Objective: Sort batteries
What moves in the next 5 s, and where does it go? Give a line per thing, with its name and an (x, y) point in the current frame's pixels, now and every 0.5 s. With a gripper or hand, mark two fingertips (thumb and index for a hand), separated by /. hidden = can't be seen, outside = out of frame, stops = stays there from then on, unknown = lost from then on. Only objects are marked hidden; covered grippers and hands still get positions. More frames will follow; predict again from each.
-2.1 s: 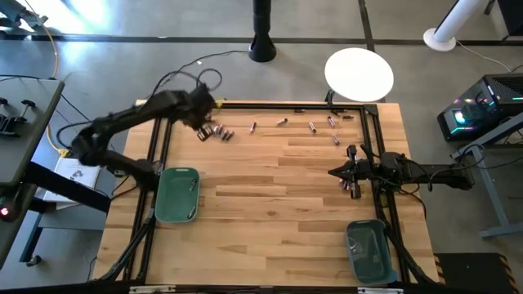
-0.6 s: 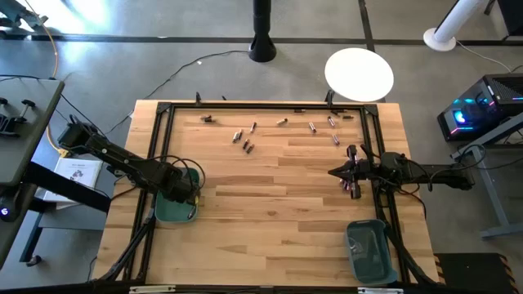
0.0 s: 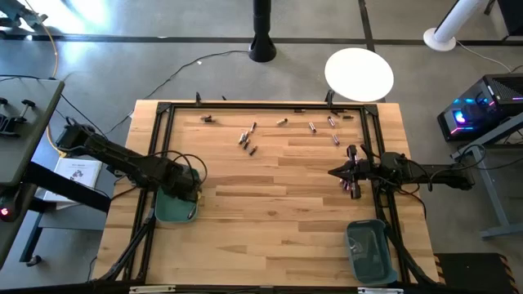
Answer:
robot's left gripper: (180, 195)/(184, 196) (205, 169)/(208, 171) (234, 135)/(238, 138) (235, 134)/(241, 137) (237, 137)/(243, 140) (235, 141)/(237, 142) (224, 138)/(225, 139) (191, 173)/(192, 173) (179, 192)/(180, 192) stops

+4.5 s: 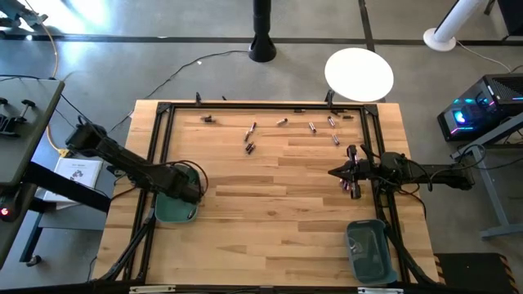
hand on the left: outside outside outside outside outside (172, 280)/(165, 271) (166, 276)/(166, 261) (167, 275)/(170, 259) outside outside outside
robot's left gripper: (180, 192)/(182, 192) (181, 195)/(183, 195) (177, 189)/(187, 191) (213, 148)/(220, 152) (220, 108)/(226, 113) (205, 102)/(209, 108) (202, 107)/(204, 114) (202, 113)/(202, 120) (200, 118)/(200, 119) (201, 115)/(202, 116) (199, 159)/(200, 159)

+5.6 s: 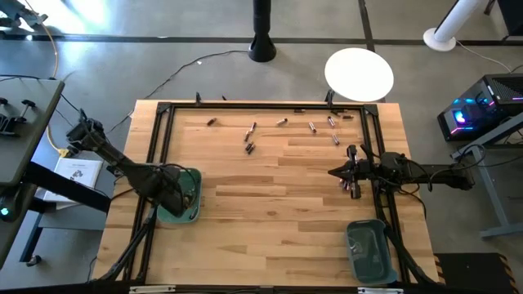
robot's left gripper: (171, 195)/(172, 195) (175, 194)/(176, 194) (180, 196)/(181, 197) (181, 197)/(183, 198) (180, 197)/(183, 198) (176, 186)/(184, 190) (239, 128)/(244, 133) (276, 114)/(281, 121) (284, 116)/(290, 123) (274, 113)/(279, 120) (286, 116)/(288, 123)

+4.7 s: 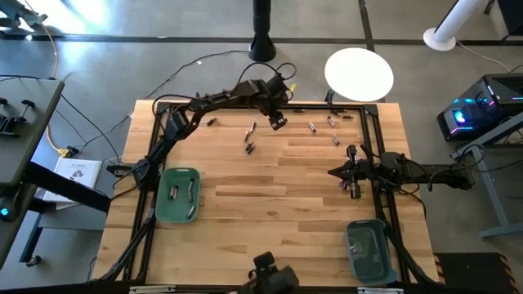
black and silver battery: hidden (282, 122) (282, 122) (282, 122) (282, 122) (282, 122) (291, 121) (300, 121) hidden hidden hidden
hand on the right: outside outside outside outside outside (311, 286)/(304, 270) (312, 284)/(308, 266) (314, 283)/(313, 263) (321, 286)/(327, 261) (319, 286)/(324, 263) outside
robot's left gripper: (275, 112)/(279, 119) (283, 118)/(285, 124) (256, 127)/(258, 133) (229, 127)/(233, 133) (228, 131)/(231, 137) (228, 134)/(232, 140) (229, 135)/(232, 142) stops
robot's right gripper: (328, 173)/(328, 173) (328, 173)/(328, 173) (334, 164)/(334, 164) (323, 130)/(323, 130) (288, 125)/(290, 120) (278, 128)/(278, 118) (283, 131)/(283, 125) (288, 119)/(290, 116) (299, 120)/(303, 115) (299, 122)/(299, 121) (273, 125)/(274, 124)

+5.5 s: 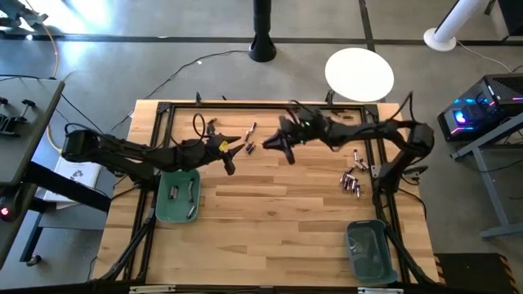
black and silver battery: (264, 145) (263, 149) (255, 147) (251, 146) stops
robot's left gripper: (242, 138)/(245, 144) (241, 132)/(244, 138) (246, 137)/(248, 143) (248, 140)/(250, 151) (253, 143)/(254, 155) (253, 146)/(254, 155) (253, 148)/(254, 152) (253, 149)/(253, 152) (253, 150)/(253, 152) (253, 150)/(253, 152) (247, 150)/(248, 151)
robot's right gripper: (263, 147)/(263, 146) (265, 151)/(265, 150) (254, 147)/(253, 146) (252, 144)/(252, 143) (249, 148)/(249, 147) (249, 148)/(248, 147) (248, 147)/(248, 146) (248, 147)/(248, 146) (249, 148)/(249, 143) (253, 145)/(252, 141) (257, 134)/(256, 125)

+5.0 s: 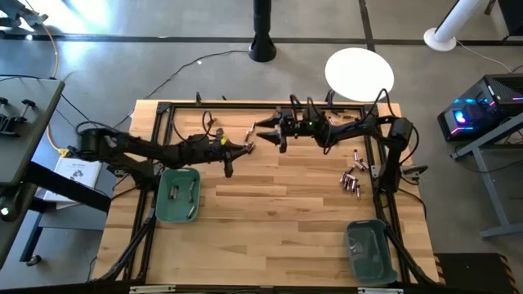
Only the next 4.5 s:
black and silver battery: (248, 147) hidden hidden hidden hidden hidden (179, 195) stops
robot's left gripper: (247, 150)/(248, 151) (209, 154)/(211, 155) (179, 191)/(181, 192) (181, 194)/(183, 195) (179, 195)/(182, 196) (177, 193)/(185, 196) (191, 165)/(198, 169) (194, 158)/(201, 162) stops
robot's right gripper: (257, 134)/(256, 125) (254, 141)/(254, 131) (254, 142)/(254, 131) (253, 146)/(252, 135) (253, 147)/(252, 136) (259, 139)/(260, 129) (299, 130)/(306, 124) (310, 126)/(318, 121) (308, 132)/(316, 127) (308, 133)/(309, 132)

